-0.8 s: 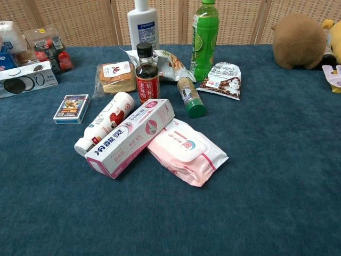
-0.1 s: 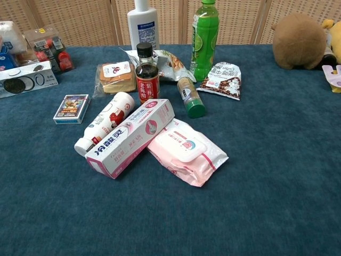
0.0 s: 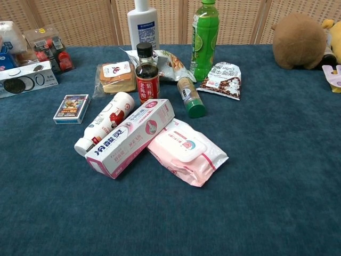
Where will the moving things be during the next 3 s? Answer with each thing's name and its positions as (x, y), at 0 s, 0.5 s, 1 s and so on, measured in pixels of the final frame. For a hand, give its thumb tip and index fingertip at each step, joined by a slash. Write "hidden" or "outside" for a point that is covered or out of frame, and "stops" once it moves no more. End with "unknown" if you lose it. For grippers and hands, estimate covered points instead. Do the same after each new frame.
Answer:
small blue card box: (71, 109) (71, 109) (71, 109) (71, 109) (71, 111) (64, 99) (47, 67)
silver five-fingered robot hand: outside (0, 98)/(62, 82) (30, 108)/(90, 93) (48, 117)/(106, 105) (52, 121)/(104, 111) (49, 111)/(86, 103) (32, 81)/(66, 68)

